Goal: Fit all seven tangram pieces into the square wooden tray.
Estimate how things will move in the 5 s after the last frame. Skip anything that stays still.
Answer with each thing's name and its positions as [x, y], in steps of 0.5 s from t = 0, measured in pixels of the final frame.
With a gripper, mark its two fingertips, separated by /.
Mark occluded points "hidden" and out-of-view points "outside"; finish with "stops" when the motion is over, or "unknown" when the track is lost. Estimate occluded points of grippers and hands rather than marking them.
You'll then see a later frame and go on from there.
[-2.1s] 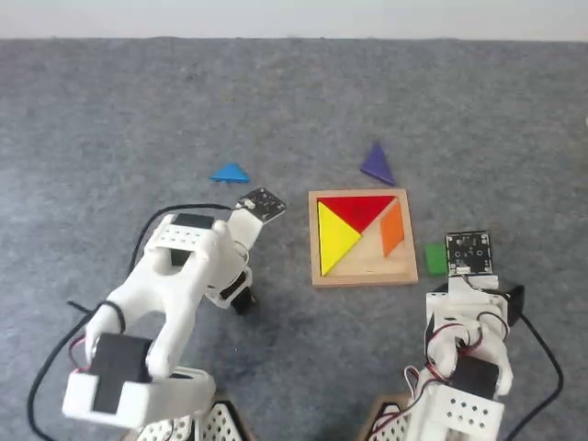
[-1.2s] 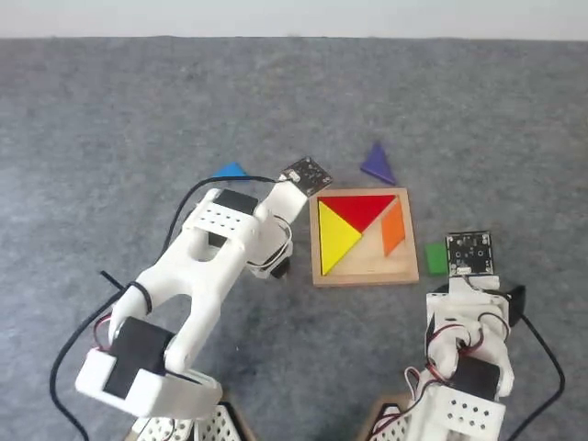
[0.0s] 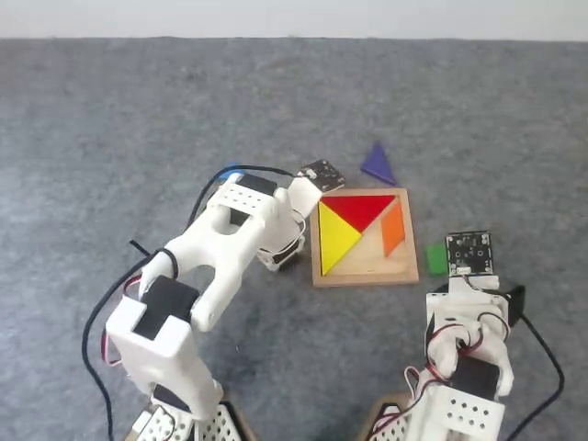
small tan triangle: hidden hidden hidden hidden [259, 231] [257, 234] [258, 235] [279, 225] hidden hidden hidden
left gripper: [262, 246]/[278, 258] [255, 230]/[270, 241] [254, 221]/[271, 231] [254, 222]/[272, 230] [251, 225]/[267, 233] [250, 227]/[266, 236] [250, 228]/[266, 237] [272, 219]/[288, 228] [308, 218]/[325, 225] [347, 218]/[364, 223] [356, 225]/[373, 229]
right gripper: [455, 304]/[496, 301] [455, 304]/[496, 301] [455, 304]/[496, 301] [455, 304]/[496, 301] [455, 304]/[496, 301] [455, 304]/[496, 301] [455, 304]/[496, 301] [455, 304]/[496, 301] [455, 304]/[496, 301] [455, 304]/[496, 301] [472, 312]/[514, 316]

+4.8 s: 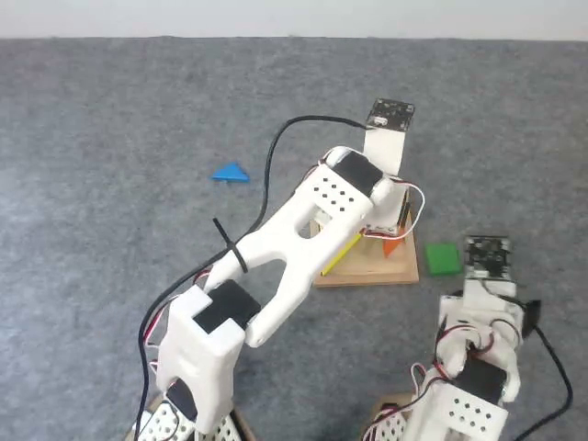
small tan triangle: hidden [359, 235] [360, 229] [361, 230] [364, 231] [367, 233] [368, 234] [368, 237] [371, 242] hidden [373, 245]
left gripper: [359, 222]/[377, 226] [350, 228]/[367, 232] [350, 220]/[367, 226] [345, 213]/[361, 219] [350, 214]/[366, 221] [357, 217]/[373, 225] [353, 213]/[368, 220] [352, 222]/[367, 228] [358, 232]/[372, 239] [386, 241]/[399, 250] [374, 234]/[387, 244]
right gripper: [468, 310]/[509, 312] [480, 315]/[521, 322] [480, 315]/[521, 322] [477, 314]/[518, 318] [476, 313]/[517, 318] [476, 313]/[517, 318] [476, 313]/[517, 318] [476, 313]/[517, 318] [476, 313]/[517, 318] [516, 339]/[553, 355] [528, 356]/[564, 376]

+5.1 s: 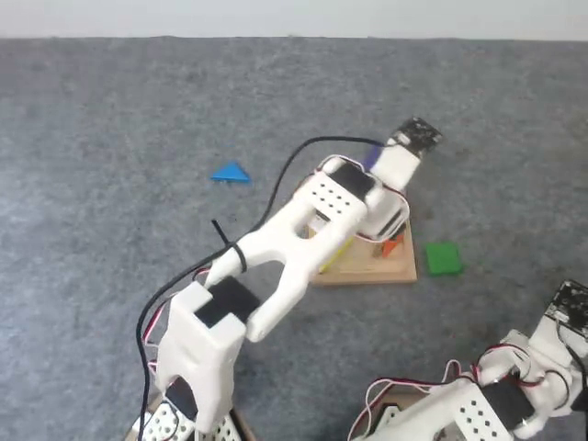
left gripper: [369, 232]/[382, 242] [360, 231]/[372, 240] [345, 223]/[358, 232] [336, 229]/[349, 239] [347, 245]/[360, 254] [364, 257]/[376, 267] [349, 246]/[361, 256] [311, 209]/[324, 218] [247, 239]/[265, 244] [220, 261]/[239, 266] [236, 269]/[254, 275]
right gripper: [529, 358]/[564, 379] [529, 358]/[564, 379] [527, 355]/[562, 375] [526, 353]/[561, 372] [526, 353]/[561, 372] [525, 352]/[561, 371] [520, 348]/[557, 366] [498, 337]/[533, 349] [417, 293]/[439, 292] [363, 266]/[376, 256] [356, 260]/[367, 250]

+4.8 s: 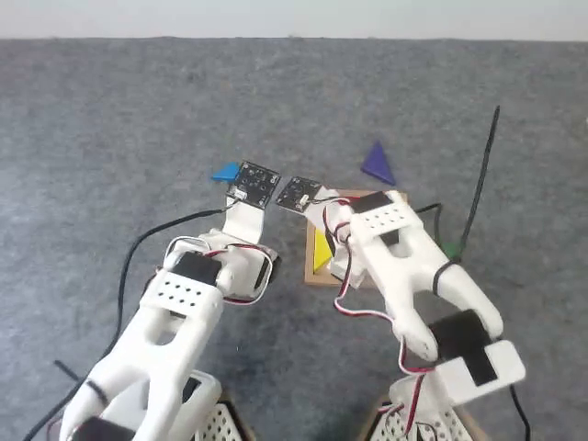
small tan triangle: hidden hidden [361, 250] [359, 247] hidden hidden hidden [339, 232] [340, 232] hidden [339, 235]
square wooden tray: [358, 239] [358, 239] [358, 239] [358, 239] [358, 239] [358, 239] [356, 237] [343, 226] stops
large yellow triangle: [331, 235] [331, 235] [331, 235] [331, 235] [331, 235] [331, 235] [328, 232] [317, 216] stops
large red triangle: [358, 211] [358, 211] [358, 211] [358, 211] [358, 211] [358, 211] [357, 209] [350, 199] [349, 197] hidden [349, 197]
orange parallelogram: hidden hidden [384, 248] [389, 239] hidden hidden hidden [367, 223] [370, 223] hidden [371, 223]
right gripper: [354, 264]/[365, 254] [359, 253]/[370, 244] [368, 243]/[379, 234] [385, 235]/[397, 226] [374, 242]/[386, 234] [363, 250]/[374, 241] [353, 251]/[364, 242] [351, 230]/[363, 223] [348, 221]/[360, 214] [338, 237]/[350, 229] [347, 234]/[359, 227]

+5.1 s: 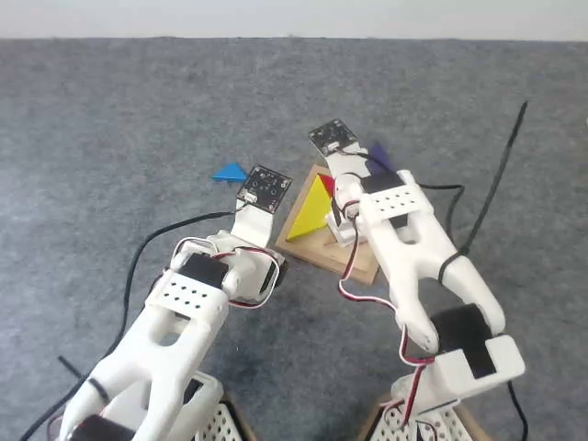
left gripper: [245, 270]/[264, 277] [245, 270]/[264, 277] [245, 270]/[264, 277] [227, 262]/[246, 267] [197, 249]/[216, 250] [193, 246]/[213, 247] [195, 246]/[215, 247] stops
right gripper: [350, 232]/[362, 225] [347, 232]/[359, 225] [343, 243]/[355, 236] [335, 244]/[347, 237] [323, 235]/[335, 229] [330, 241]/[342, 235] [339, 232]/[352, 227] [344, 228]/[357, 223] [347, 227]/[360, 222] [353, 235]/[365, 231] [369, 231]/[382, 227]

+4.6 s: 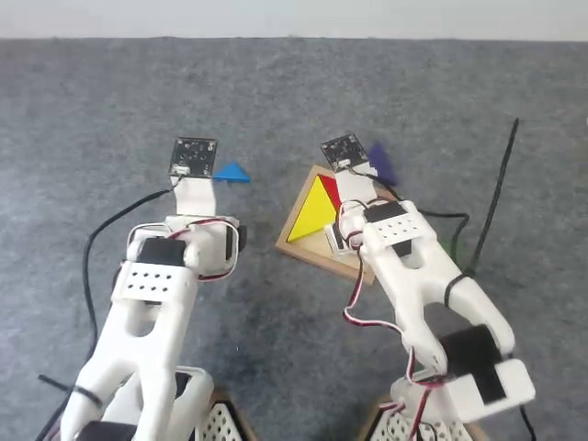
left gripper: [200, 248]/[220, 250] [197, 247]/[217, 249] [194, 246]/[214, 247] [186, 222]/[210, 225] [182, 213]/[210, 213] stops
right gripper: [354, 237]/[367, 232] [373, 230]/[386, 225] [393, 222]/[406, 218] [440, 245]/[453, 241] [444, 264]/[458, 258] [420, 276]/[436, 266] [412, 263]/[431, 256] [404, 251]/[427, 245] [401, 245]/[428, 241] [406, 249]/[437, 245] [417, 250]/[450, 249]

